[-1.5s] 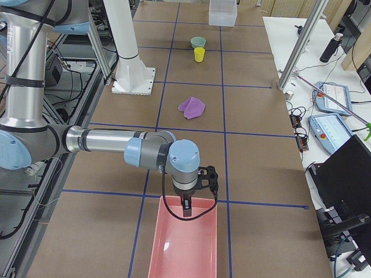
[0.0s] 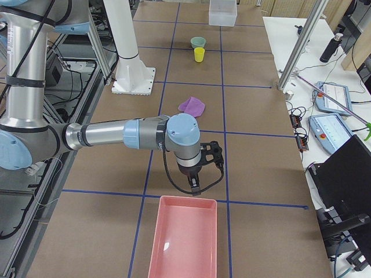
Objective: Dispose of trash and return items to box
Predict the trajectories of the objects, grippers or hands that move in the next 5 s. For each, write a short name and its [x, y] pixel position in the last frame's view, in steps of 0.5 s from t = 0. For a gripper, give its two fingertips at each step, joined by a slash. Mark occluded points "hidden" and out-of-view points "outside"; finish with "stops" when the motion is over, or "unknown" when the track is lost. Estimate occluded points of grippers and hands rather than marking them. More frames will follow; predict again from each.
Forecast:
green bowl: [198, 42] [198, 42] [198, 42] [198, 42] [198, 42] [201, 38] [212, 20] [219, 1] [222, 5] [225, 9] [224, 13]
robot's left gripper: outside [215, 5]/[210, 8] [210, 24]/[207, 28] [204, 35]/[201, 38] [200, 43]/[199, 44] [201, 40]/[201, 40] [212, 20]/[212, 20] outside outside [226, 4]/[226, 4] [225, 10]/[225, 10]
robot's right gripper: [191, 170]/[196, 191] [194, 160]/[199, 181] stops

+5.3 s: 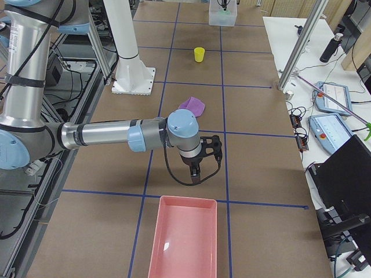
yellow cup: [199, 54] [199, 54] [199, 54] [199, 55] [200, 55] [200, 55] [201, 53] [208, 34] [214, 14] [220, 2] [224, 1]
robot's left gripper: [225, 12]/[224, 12] [227, 6]/[225, 11] outside/[226, 4] [217, 13]/[215, 17] [206, 37]/[204, 41] [200, 48]/[199, 53] [200, 53]/[200, 53] [204, 44]/[204, 44] [214, 18]/[214, 18] outside outside
robot's right gripper: [196, 160]/[198, 180] [196, 160]/[198, 180] [196, 159]/[199, 179] [197, 158]/[199, 178] [197, 158]/[199, 178] [197, 158]/[199, 178] [196, 158]/[199, 178] [196, 158]/[199, 178] [200, 152]/[202, 172] [207, 131]/[208, 148] [209, 109]/[208, 123]

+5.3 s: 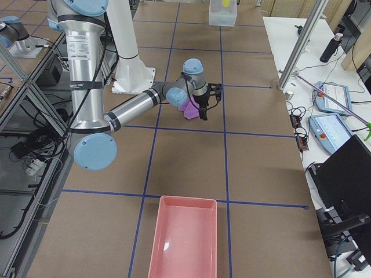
yellow cup: [226, 1] [226, 4] [226, 8] [226, 12] stops
purple cloth: [192, 108] [192, 108] [192, 108] [192, 108] [192, 108] [192, 108] [192, 108] [199, 105] [202, 115] [200, 141] [195, 203]
robot's left gripper: outside [226, 5]/[226, 6] [227, 9]/[227, 9] [229, 5]/[227, 9] outside/[226, 3] outside/[225, 2] outside/[224, 2] outside/[221, 3] outside outside outside
robot's right gripper: [207, 107]/[206, 120] [202, 109]/[201, 121] [200, 110]/[199, 122] [201, 100]/[200, 111] [194, 93]/[194, 104] [190, 100]/[189, 106] [188, 99]/[188, 100] [201, 93]/[201, 93] [208, 100]/[208, 101] [201, 135]/[201, 135] [197, 190]/[197, 190]

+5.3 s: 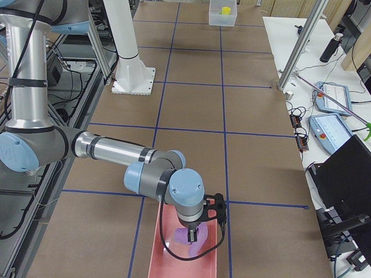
purple cloth: [192, 239] [184, 244] stops
robot's right gripper: [194, 223]/[194, 223] [185, 228]/[186, 234] [207, 184]/[209, 203] [191, 187]/[195, 208] [184, 192]/[189, 212] [188, 184]/[190, 205] [187, 182]/[190, 202] stops

